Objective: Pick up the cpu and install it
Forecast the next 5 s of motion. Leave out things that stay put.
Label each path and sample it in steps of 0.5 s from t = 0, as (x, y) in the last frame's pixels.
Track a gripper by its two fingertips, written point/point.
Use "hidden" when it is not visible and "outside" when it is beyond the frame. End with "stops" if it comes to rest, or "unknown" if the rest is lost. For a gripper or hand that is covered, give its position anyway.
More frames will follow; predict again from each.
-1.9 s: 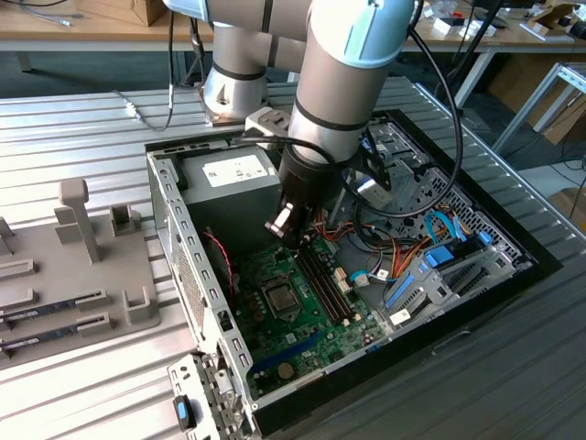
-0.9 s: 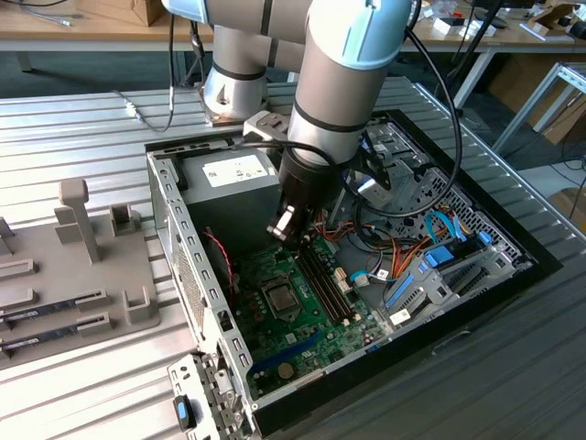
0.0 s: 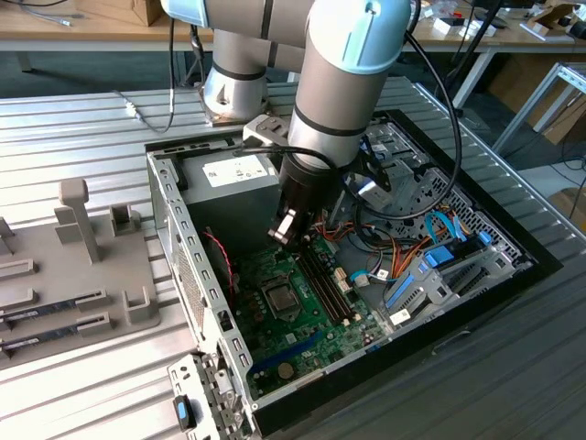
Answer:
gripper: (292, 250)/(292, 250) (293, 251)/(293, 252) (294, 254)/(294, 255) (296, 259)/(296, 259) (298, 262)/(298, 262) (299, 264)/(298, 265) (300, 267)/(300, 268) (302, 272)/(302, 272) (303, 276)/(303, 276) (306, 280)/(305, 281) (306, 283)/(306, 284)

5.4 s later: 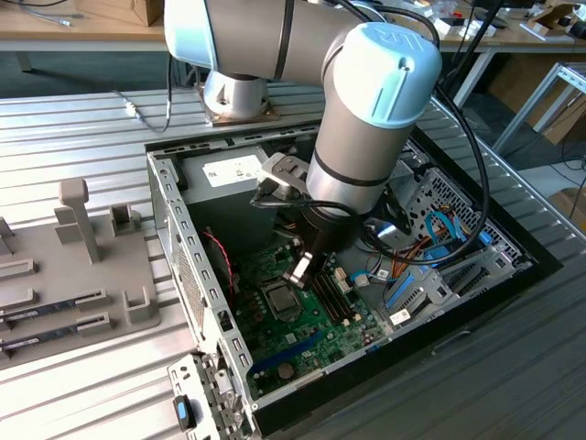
gripper: (306, 287)/(306, 287) (308, 298)/(308, 298) (309, 300)/(309, 301) (309, 300)/(309, 301) (309, 299)/(309, 299) (310, 297)/(310, 298) (306, 298)/(306, 298) (308, 295)/(307, 295) (309, 287)/(309, 287) (310, 281)/(310, 281) (313, 275)/(313, 275)

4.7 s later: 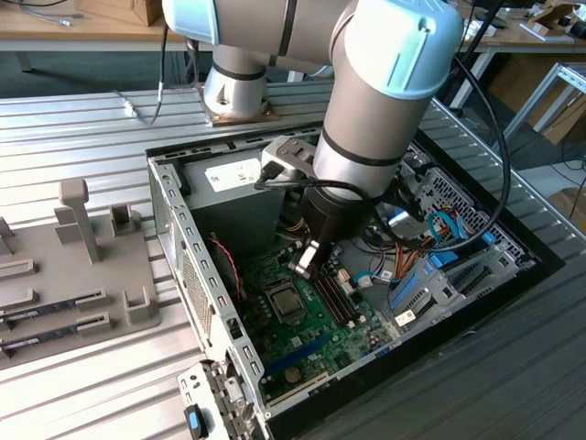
gripper: (311, 278)/(311, 279) (314, 274)/(313, 274) (317, 268)/(317, 268) (315, 265)/(315, 265) (316, 268)/(316, 268) (316, 271)/(316, 271) (316, 273)/(316, 274) stops

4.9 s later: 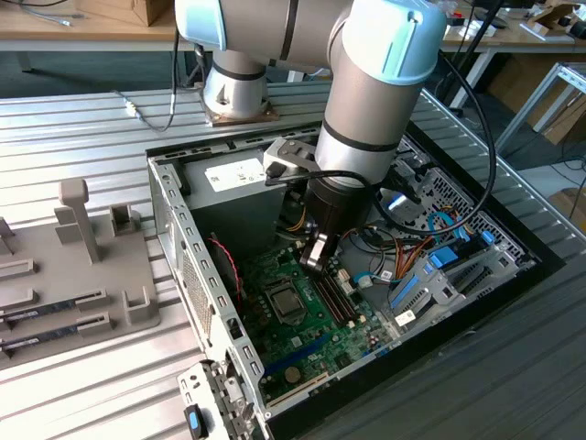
gripper: (314, 276)/(314, 277) (314, 278)/(314, 278) (316, 283)/(316, 284) (317, 287)/(317, 288) (315, 291)/(315, 292) (314, 294)/(314, 294) (313, 295)/(313, 296) (312, 298)/(312, 298) (312, 299)/(312, 299) (312, 301)/(312, 301) (316, 303)/(316, 303)

